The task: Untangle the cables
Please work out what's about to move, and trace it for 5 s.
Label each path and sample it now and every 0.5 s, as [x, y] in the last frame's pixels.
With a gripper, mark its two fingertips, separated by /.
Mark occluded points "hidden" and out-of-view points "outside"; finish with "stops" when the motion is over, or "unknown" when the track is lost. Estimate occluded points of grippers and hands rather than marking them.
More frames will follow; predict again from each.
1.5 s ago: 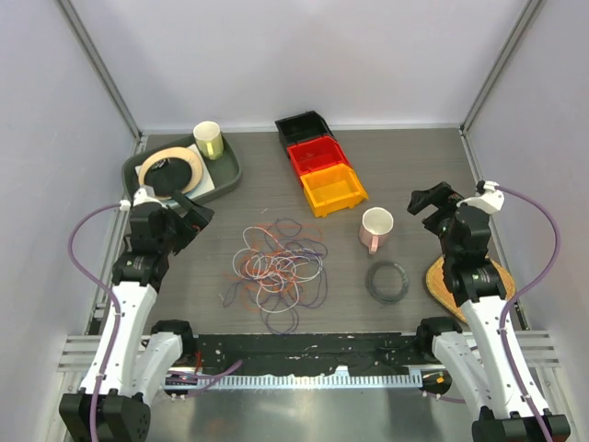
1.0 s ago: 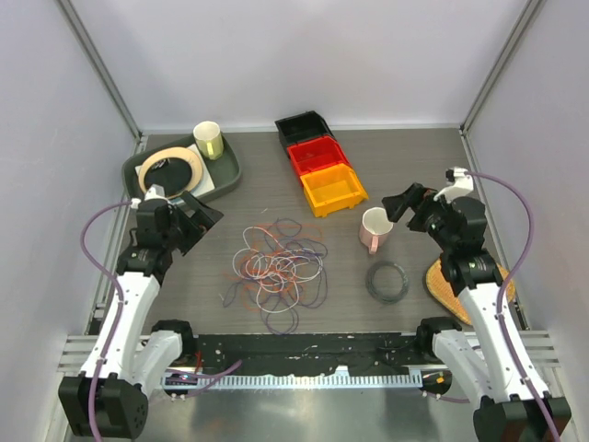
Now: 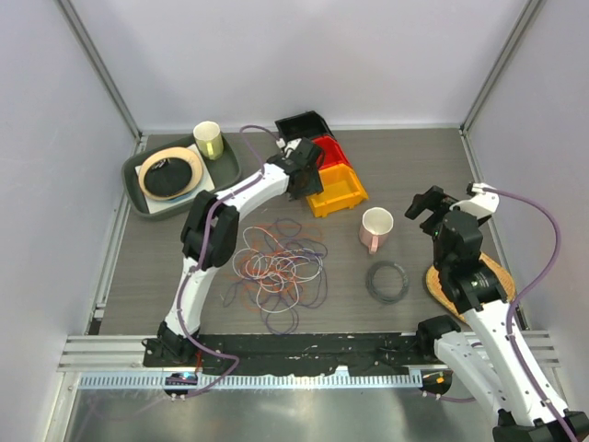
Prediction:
yellow bin: [333, 190] [329, 193] [325, 197] [319, 191] [318, 190] [308, 182] [286, 173] stops
red bin: [318, 158] [336, 165] [354, 171] [351, 170] [350, 170] [343, 170] [326, 171] stops
black bin: [304, 132] [342, 140] [379, 149] [379, 151] [379, 152] [377, 158] [366, 169] stops
orange cable: [283, 247] [283, 247] [283, 247] [283, 247] [283, 247] [283, 247] [283, 247] [283, 247] [283, 247] [284, 245] [291, 210]
robot's left gripper: [300, 197]/[316, 192] [307, 193]/[310, 193] [305, 171]/[311, 177] [273, 155]/[302, 162] [290, 192]/[314, 188] [280, 174]/[288, 173] [258, 153]/[286, 153] [221, 213]/[255, 204] [212, 261]/[241, 247] [216, 260]/[246, 247] [244, 251]/[271, 241]
robot's right gripper: [417, 196]/[449, 212] [423, 199]/[453, 216] [420, 201]/[451, 218] [412, 205]/[443, 219] [410, 205]/[442, 219] [414, 205]/[446, 220] [410, 205]/[443, 218] [316, 234]/[341, 221] [262, 235]/[276, 224] [265, 227]/[265, 227] [285, 139]/[285, 139]

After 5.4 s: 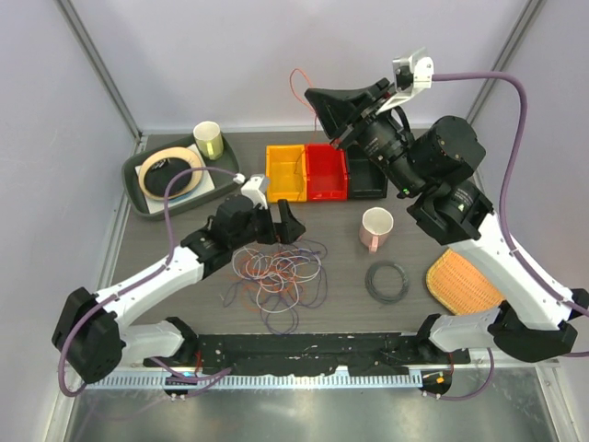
orange cable: [302, 168] [297, 164] [287, 162] [288, 154] [270, 154] [245, 156] [228, 160] [182, 127] [216, 135] [244, 128] [254, 135]
robot's left gripper: [277, 226]/[304, 227] [297, 194]/[305, 196] [274, 132]/[275, 132] [280, 93]/[281, 93] [260, 83]/[261, 83] [242, 87]/[242, 87] [218, 91]/[219, 91] [145, 68]/[146, 67] [176, 63]/[177, 63] [229, 74]/[230, 74] [252, 77]/[253, 77]
robot's right gripper: [308, 91]/[308, 90] [299, 103]/[299, 103] [331, 123]/[331, 123] [324, 130]/[324, 130] [306, 216]/[330, 199] [277, 243]/[290, 219] [270, 224]/[270, 224] [311, 247]/[311, 247] [302, 254]/[316, 242] [326, 236]/[352, 221] [357, 231]/[385, 221]

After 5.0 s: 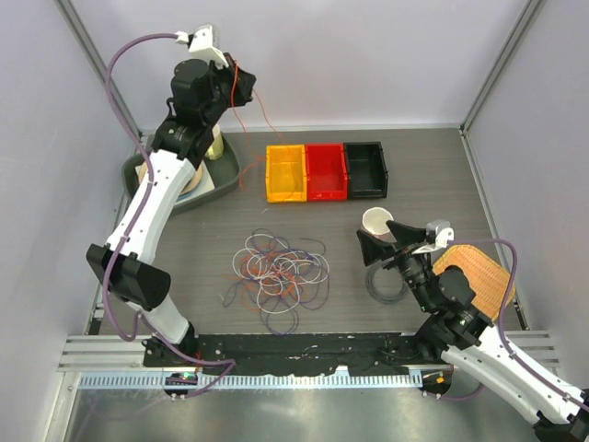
orange cable: [255, 135] [272, 144] [287, 147] [298, 149] [298, 136] [298, 130] [289, 138] [287, 147] [291, 154] [290, 162] [288, 152]
robot's left gripper: [253, 77]/[254, 76] [272, 99]/[272, 99] [292, 105]/[293, 105] [298, 104]/[298, 104] [288, 79]/[289, 79] [294, 76]/[295, 76] [271, 84]/[272, 83] [283, 103]/[283, 103] [298, 97]/[299, 97] [273, 102]/[273, 102] [254, 89]/[255, 90]

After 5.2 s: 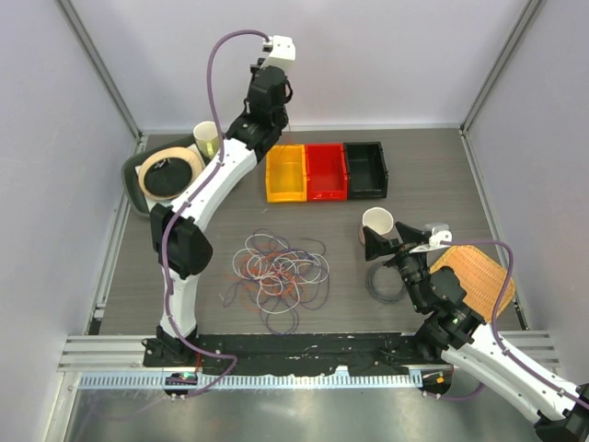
orange cable: [287, 147] [305, 155] [290, 154] [289, 162] [287, 168] [286, 170] [290, 168] [292, 168] [291, 168] [289, 168] [285, 170]
robot's left gripper: [259, 77]/[260, 77] [280, 82]/[280, 83] [253, 90]/[253, 90] [277, 113]/[277, 113] [276, 136]/[277, 136] [278, 155]/[279, 155] [269, 155]/[291, 155] [266, 151]/[296, 152] [240, 171]/[267, 162] [255, 174]/[268, 169] [258, 176]/[268, 171]
robot's right gripper: [364, 227]/[395, 222] [364, 228]/[395, 223] [362, 229]/[393, 224] [361, 230]/[392, 225] [361, 229]/[392, 224] [360, 229]/[391, 224] [358, 230]/[389, 225] [353, 229]/[384, 224] [309, 161]/[339, 164] [303, 163]/[323, 168] [301, 159]/[301, 159]

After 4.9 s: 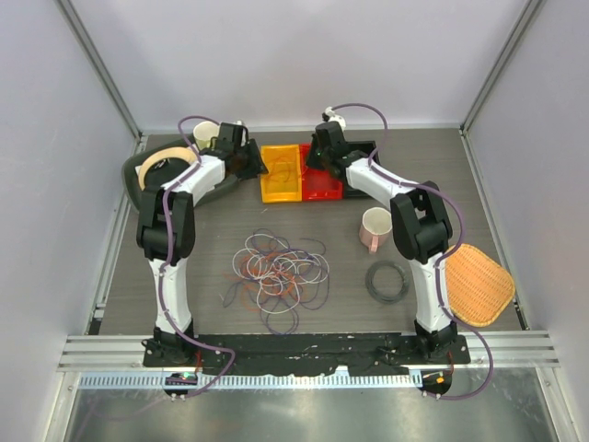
white cable: [288, 263] [288, 263] [288, 263] [288, 263] [288, 263] [288, 263] [288, 263] [290, 256] [295, 211] [315, 144] [323, 109]
robot's left gripper: [257, 175]/[267, 171] [260, 176]/[270, 172] [256, 178]/[267, 173] [255, 177]/[271, 171] [238, 167]/[265, 155] [220, 231]/[245, 215] [241, 253]/[268, 243] [246, 254]/[273, 246] [251, 255]/[277, 249] [260, 261]/[272, 258] [263, 258]/[263, 258]
robot's right gripper: [305, 160]/[305, 160] [282, 165]/[283, 165] [285, 168]/[286, 168] [280, 168]/[292, 166] [284, 160]/[311, 155] [281, 245]/[299, 224] [297, 274]/[307, 253] [302, 251]/[302, 250] [305, 178]/[305, 178] [323, 105]/[323, 105] [337, 75]/[338, 75]

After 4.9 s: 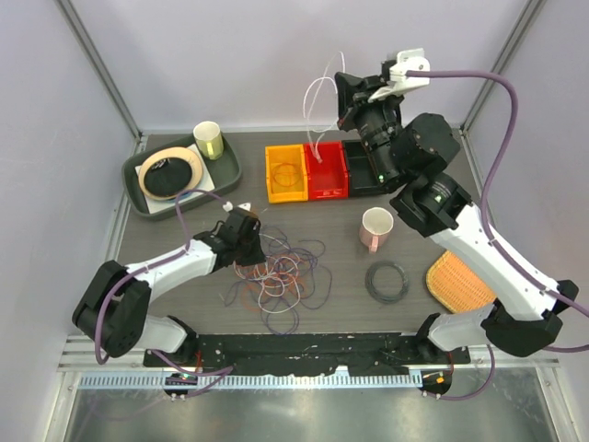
white cable: [321, 108] [332, 118] [325, 133] [324, 141] [328, 155] [328, 164] [327, 168] [325, 173] stops
orange cable: [270, 277] [270, 277] [270, 277] [270, 277] [270, 277] [270, 277] [270, 277] [270, 277] [269, 275] [268, 266] [268, 254]
robot's left gripper: [263, 259]/[264, 259] [255, 253]/[255, 253] [249, 246]/[250, 246] [242, 237]/[245, 236] [242, 248]/[260, 243] [236, 250]/[267, 242] [235, 251]/[265, 242] [228, 255]/[259, 246] [246, 245]/[246, 245] [240, 177]/[240, 176] [255, 171]/[255, 171]
robot's right gripper: [340, 73]/[340, 73] [335, 86]/[336, 86] [331, 93]/[331, 93] [328, 104]/[328, 104] [334, 124]/[334, 124] [336, 139]/[336, 139] [317, 154]/[336, 151] [306, 190]/[334, 179] [315, 239]/[338, 227] [297, 261]/[314, 242] [269, 257]/[281, 228]

